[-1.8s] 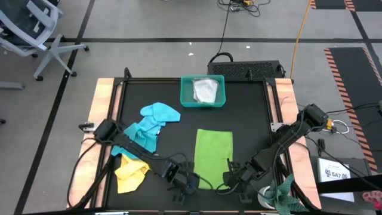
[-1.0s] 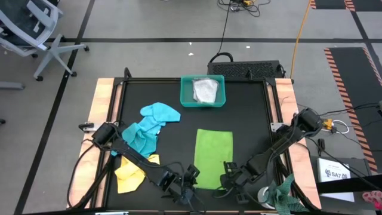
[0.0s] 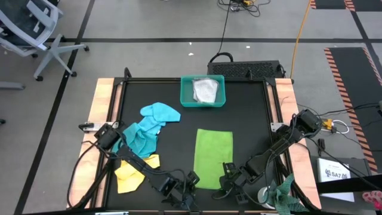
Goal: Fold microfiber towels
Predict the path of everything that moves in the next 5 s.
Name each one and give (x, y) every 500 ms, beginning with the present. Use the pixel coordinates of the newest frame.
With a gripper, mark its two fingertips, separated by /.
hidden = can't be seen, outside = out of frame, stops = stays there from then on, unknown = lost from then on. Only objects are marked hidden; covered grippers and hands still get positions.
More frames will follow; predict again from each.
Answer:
green microfiber towel: (214, 159) (214, 159) (214, 159) (214, 160) (214, 160) (214, 161) (214, 157) (214, 152) (214, 147) (214, 143) (214, 142)
robot's left gripper: (195, 189)/(191, 193) (197, 185)/(193, 190) (197, 185)/(193, 190) (198, 183)/(194, 188) (195, 187)/(194, 188) (197, 186)/(197, 186) (202, 176)/(202, 176) (201, 158)/(201, 158) (202, 142)/(202, 142) (201, 131)/(201, 131) (200, 127)/(201, 129)
robot's right gripper: (229, 193)/(227, 187) (228, 192)/(226, 187) (229, 191)/(228, 186) (228, 192)/(227, 187) (228, 190)/(228, 187) (228, 189)/(228, 189) (228, 182)/(228, 182) (227, 168)/(227, 168) (227, 146)/(227, 146) (230, 134)/(230, 134) (230, 133)/(230, 133)

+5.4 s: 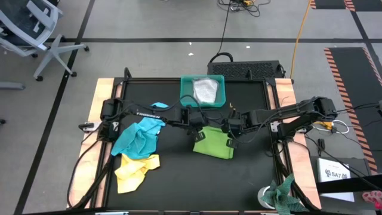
robot's left gripper: (199, 122)/(201, 126) (198, 130)/(200, 134) (197, 141)/(199, 145) (192, 144)/(195, 148) (199, 139)/(200, 141) (204, 135)/(205, 136) (202, 134)/(202, 134) (202, 135)/(202, 135) (203, 134)/(203, 135) (201, 127)/(203, 130) (199, 124)/(201, 130)
robot's right gripper: (230, 133)/(231, 130) (231, 138)/(232, 135) (226, 142)/(227, 139) (230, 143)/(231, 140) (221, 139)/(222, 138) (222, 140)/(222, 140) (224, 142)/(224, 142) (230, 139)/(230, 139) (226, 137)/(226, 137) (228, 137)/(229, 135) (232, 134)/(235, 131)

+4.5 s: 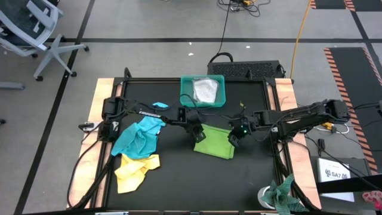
robot's right gripper: (228, 137)/(229, 135) (232, 134)/(235, 131) (231, 136)/(235, 132) (231, 136)/(234, 132) (232, 137)/(234, 132) (232, 137)/(235, 132) (232, 137)/(235, 132) (232, 137)/(235, 132) (232, 136)/(235, 132) (231, 137)/(233, 133) (228, 140)/(231, 135)

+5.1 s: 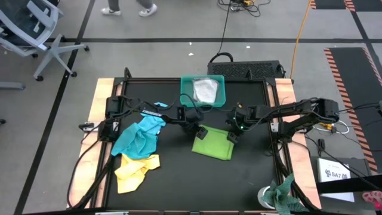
green microfiber towel: (214, 142) (213, 142) (212, 141) (212, 141) (208, 137) (206, 117) (206, 99) (207, 75) (206, 75) (206, 81) (205, 88)
robot's left gripper: (197, 130)/(204, 135) (196, 131)/(202, 135) (198, 132)/(199, 132) (200, 132)/(200, 132) (201, 126)/(201, 126) (201, 111)/(201, 111) (198, 91)/(198, 91) (198, 63)/(198, 63) (199, 73)/(199, 73) (193, 84)/(193, 84) (190, 82)/(192, 82)
robot's right gripper: (227, 139)/(230, 135) (228, 139)/(231, 135) (227, 137)/(229, 135) (226, 134)/(226, 134) (222, 135)/(222, 135) (220, 118)/(220, 118) (220, 96)/(220, 96) (224, 74)/(224, 74) (225, 73)/(225, 73) (223, 89)/(223, 89) (221, 85)/(222, 84)

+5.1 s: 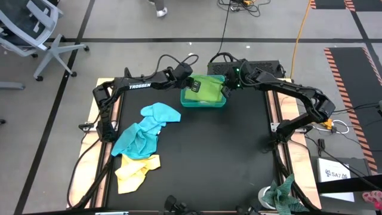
robot's left gripper: (191, 80)/(193, 81) (184, 75)/(190, 78) (189, 89)/(192, 91) (190, 99)/(190, 99) (181, 99)/(181, 99) (153, 119)/(154, 119) (135, 143)/(135, 143) (119, 154)/(119, 154) (115, 153)/(117, 154) (112, 153)/(116, 157) (111, 151)/(115, 155)
robot's right gripper: (222, 84)/(223, 83) (220, 85)/(223, 81) (215, 95)/(215, 94) (215, 100)/(215, 100) (214, 93)/(214, 93) (215, 97)/(215, 97) (214, 97)/(214, 97) (215, 94)/(215, 94) stops

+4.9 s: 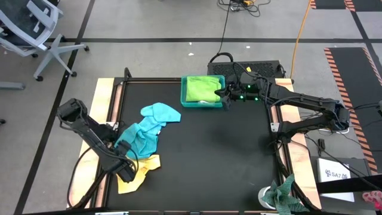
blue microfiber towel: (145, 131) (145, 131) (146, 131) (148, 130) (149, 130) (157, 128) (158, 125) (160, 124) (163, 125) (167, 125) (169, 123)
robot's left gripper: (112, 153)/(116, 156) (111, 151)/(114, 154) (117, 156)/(117, 156) (122, 152)/(122, 152) (141, 144)/(141, 145) (159, 131)/(159, 131) (162, 122)/(162, 122) (163, 125)/(163, 125) (173, 123)/(173, 123) (174, 123)/(174, 123) (174, 115)/(174, 115)
robot's right gripper: (215, 92)/(215, 92) (215, 92)/(215, 92) (214, 95)/(214, 95) (208, 112)/(208, 112) (202, 125)/(202, 125) (202, 124)/(202, 124) (205, 142)/(205, 142) (191, 146)/(190, 145) (184, 150)/(183, 147) (194, 140)/(194, 135) (192, 136)/(192, 132)

